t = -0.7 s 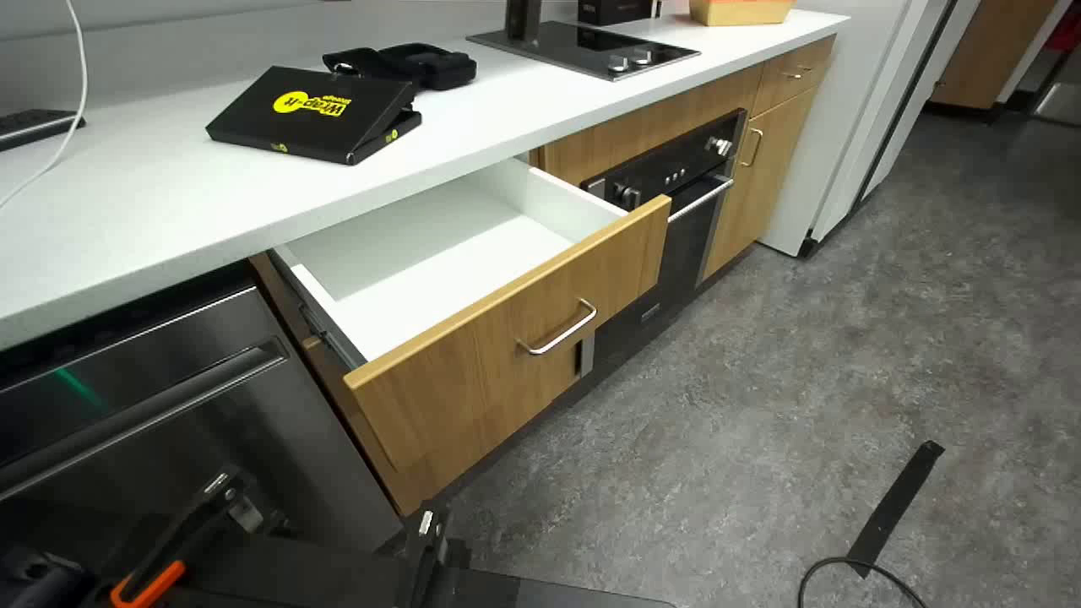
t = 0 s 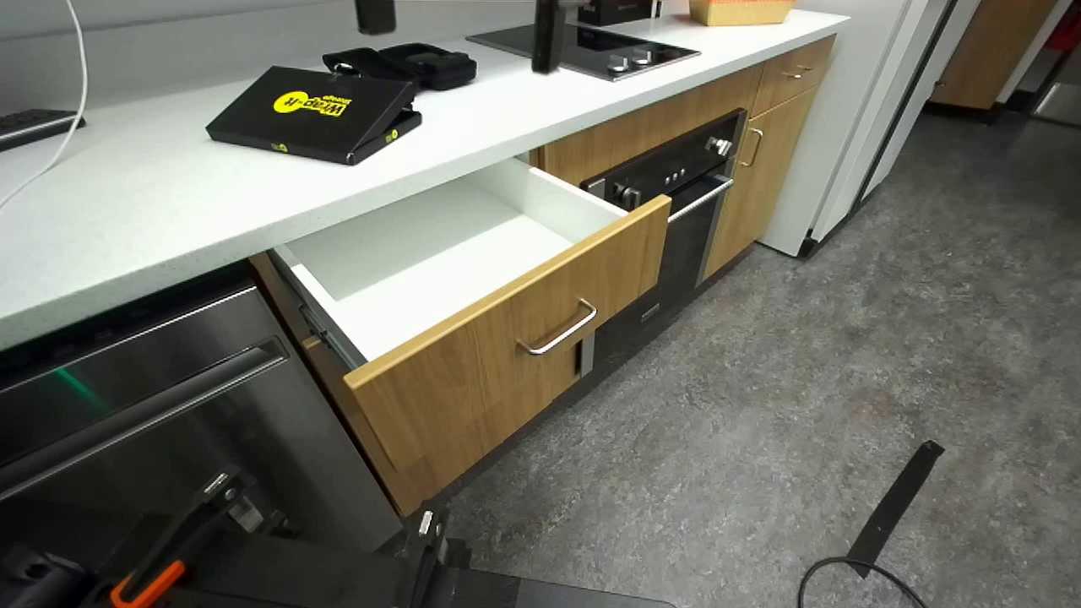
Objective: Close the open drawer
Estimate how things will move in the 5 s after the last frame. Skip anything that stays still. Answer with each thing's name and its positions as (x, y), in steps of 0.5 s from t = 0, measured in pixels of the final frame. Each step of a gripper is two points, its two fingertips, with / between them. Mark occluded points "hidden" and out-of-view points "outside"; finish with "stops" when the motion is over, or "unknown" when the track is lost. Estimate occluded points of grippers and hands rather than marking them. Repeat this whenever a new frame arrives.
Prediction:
wooden drawer with white interior: (480, 296) (480, 296) (480, 296) (480, 296) (479, 295) (475, 292) (451, 276) (426, 258) (415, 249) (411, 247) (385, 229)
gripper: (547, 66)/(391, 33) (617, 250)/(518, 222) (629, 286)/(535, 256) (628, 331)/(552, 302) (650, 379)/(584, 348) (645, 390)/(590, 359) (612, 355)/(565, 325) (570, 335)/(523, 307) (550, 325)/(502, 299) (542, 325)/(495, 299) (487, 304)/(444, 276)

